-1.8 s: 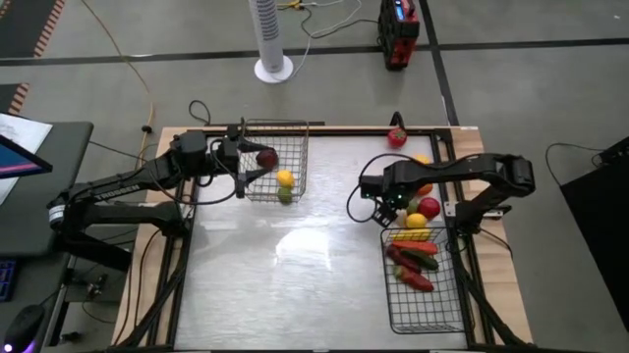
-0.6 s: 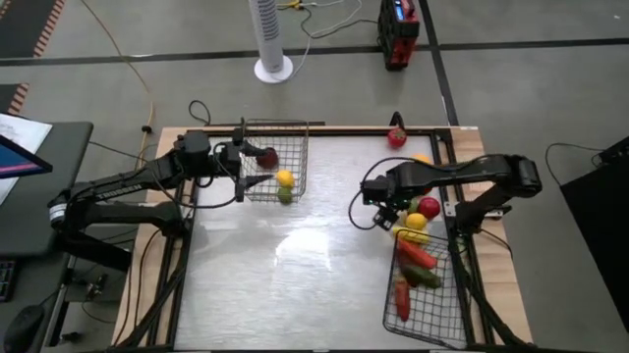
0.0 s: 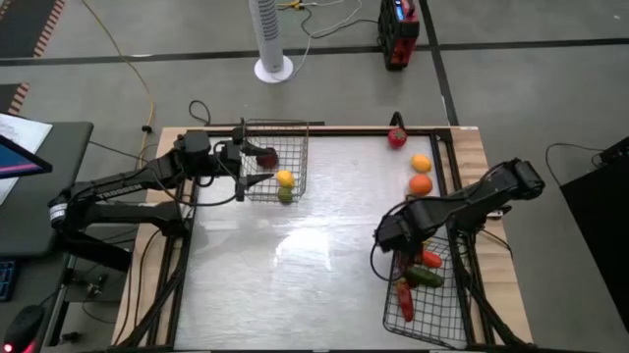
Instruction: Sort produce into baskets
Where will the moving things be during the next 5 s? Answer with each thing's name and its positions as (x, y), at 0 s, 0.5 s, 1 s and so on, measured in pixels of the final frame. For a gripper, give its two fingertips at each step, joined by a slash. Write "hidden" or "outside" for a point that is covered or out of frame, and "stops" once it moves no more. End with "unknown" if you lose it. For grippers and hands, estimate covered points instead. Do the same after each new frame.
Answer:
carrot: (422, 256) (422, 256) (421, 255) (417, 255) (412, 258) stops
robot's right gripper: (410, 240)/(412, 221) (407, 238)/(406, 224) (404, 234)/(404, 232) (393, 239)/(392, 236) (384, 248)/(382, 246) (384, 251)/(382, 242) (391, 236)/(390, 220) (415, 196)/(419, 186) (415, 197)/(419, 176) (419, 195)/(421, 174) (425, 195)/(426, 178)

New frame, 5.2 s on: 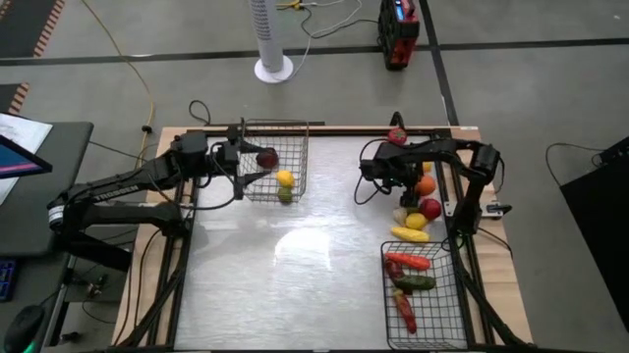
small yellow lemon: (285, 178) (285, 178) (285, 178) (284, 178) (278, 179) (266, 179) stops
orange: (425, 185) (355, 171) (286, 156) (290, 182) (290, 181) (284, 171) (287, 163) (289, 157) stops
robot's left gripper: (268, 151)/(270, 171) (257, 149)/(260, 170) (255, 144)/(260, 164) (255, 144)/(260, 164) (256, 144)/(260, 165) (256, 145)/(260, 165) (255, 143)/(260, 164) (255, 141)/(260, 162) (255, 141)/(260, 162) (256, 141)/(261, 162) (284, 143)/(288, 162)
robot's right gripper: (422, 193)/(423, 176) (349, 183)/(352, 165) (286, 166)/(291, 146) (306, 157)/(313, 135) (364, 135)/(380, 122) (385, 136)/(401, 125) (388, 139)/(403, 126) (388, 139)/(403, 128) (394, 134)/(409, 124) (395, 142)/(409, 131) (390, 132)/(406, 121)

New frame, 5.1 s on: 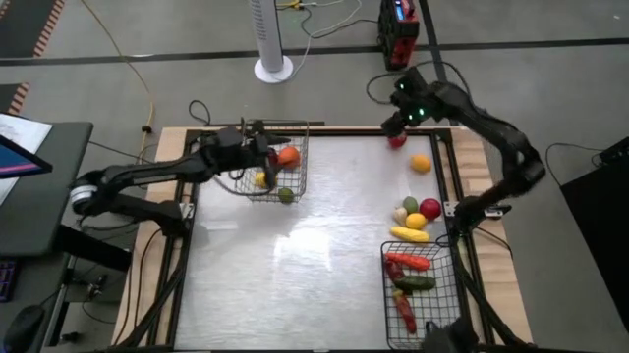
robot's left gripper: (291, 142)/(295, 160) (334, 142)/(337, 159) (359, 146)/(361, 161) (364, 153)/(366, 168) (350, 161)/(352, 177) (329, 163)/(330, 181) (324, 161)/(327, 179) stops
robot's right gripper: (387, 130)/(403, 119) (383, 150)/(398, 139) (384, 144)/(400, 133) (390, 155)/(405, 144) (387, 142)/(402, 132) (392, 140)/(405, 132) (395, 142)/(406, 135) (394, 142)/(404, 137) (398, 141)/(402, 140) stops

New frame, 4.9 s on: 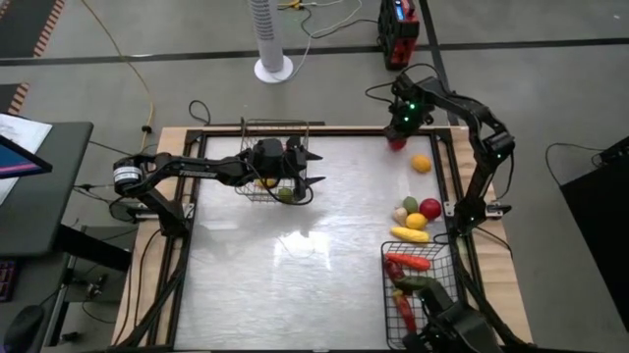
red pomegranate: (397, 140) (393, 137) (350, 159) (302, 163) (279, 171) (288, 178) stops
robot's left gripper: (322, 160)/(325, 177) (315, 152)/(319, 170) (300, 157)/(303, 175) (277, 152)/(282, 170) (267, 153)/(273, 171) (268, 156)/(274, 174) (269, 158)/(275, 175) (270, 156)/(276, 174) (259, 120)/(269, 139) stops
robot's right gripper: (401, 141)/(401, 141) (397, 136)/(397, 136) (356, 156)/(356, 156) (306, 153)/(306, 153) (289, 155)/(292, 146) (366, 154)/(373, 142) (408, 169)/(416, 158) (418, 167)/(425, 156) (415, 163)/(424, 152) (413, 167)/(427, 154) (408, 164)/(422, 152)

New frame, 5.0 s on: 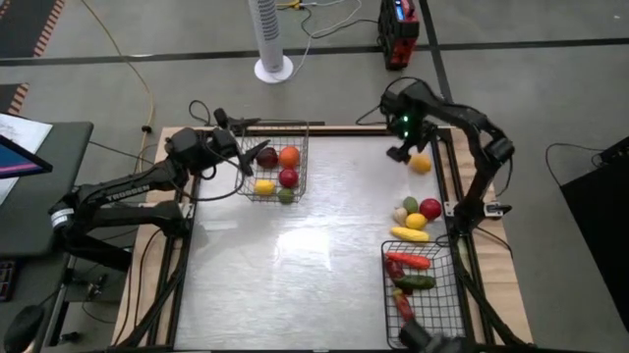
white garlic bulb: (400, 215) (400, 215) (400, 214) (403, 214) (381, 209) hidden (394, 267) stops
robot's left gripper: (261, 120)/(270, 139) (258, 120)/(267, 138) (258, 124)/(266, 141) (248, 123)/(257, 141) (247, 123)/(256, 141) (228, 123)/(239, 140) (237, 134)/(244, 152) (239, 136)/(245, 153) stops
robot's right gripper: (407, 165)/(420, 154) (398, 220)/(409, 206) (396, 218)/(407, 204) (406, 221)/(414, 210) (384, 212)/(390, 203) (375, 237)/(380, 227) (396, 263)/(405, 253) (394, 266)/(408, 253) (380, 229)/(394, 217) (405, 202)/(417, 190) (411, 202)/(423, 190)

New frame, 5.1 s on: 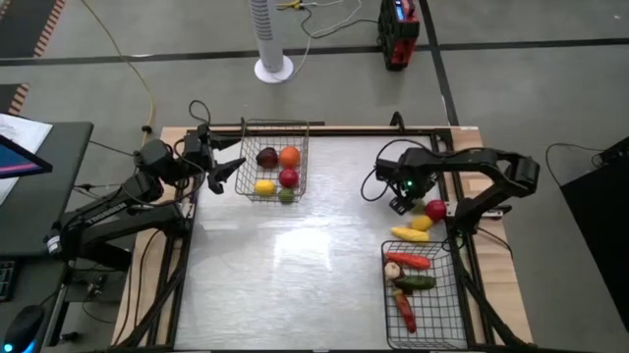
green avocado: (416, 204) (416, 204) hidden hidden (288, 175) (287, 169) (287, 172) (284, 191) (286, 193) stops
robot's left gripper: (241, 140)/(245, 158) (239, 136)/(245, 153) (232, 134)/(239, 151) (224, 134)/(230, 151) (225, 135)/(231, 152) (226, 137)/(231, 155) (226, 137)/(231, 156) (248, 157)/(250, 175) (271, 175)/(272, 193) (283, 177)/(283, 195) (290, 167)/(293, 186)
robot's right gripper: (411, 205)/(423, 193) (411, 210)/(421, 200) (374, 204)/(381, 196) (307, 199)/(313, 190) (287, 183)/(293, 171) (284, 173)/(290, 161) (281, 175)/(286, 160) (297, 172)/(306, 154) (353, 181)/(363, 164) (384, 197)/(396, 181) (388, 197)/(402, 183)

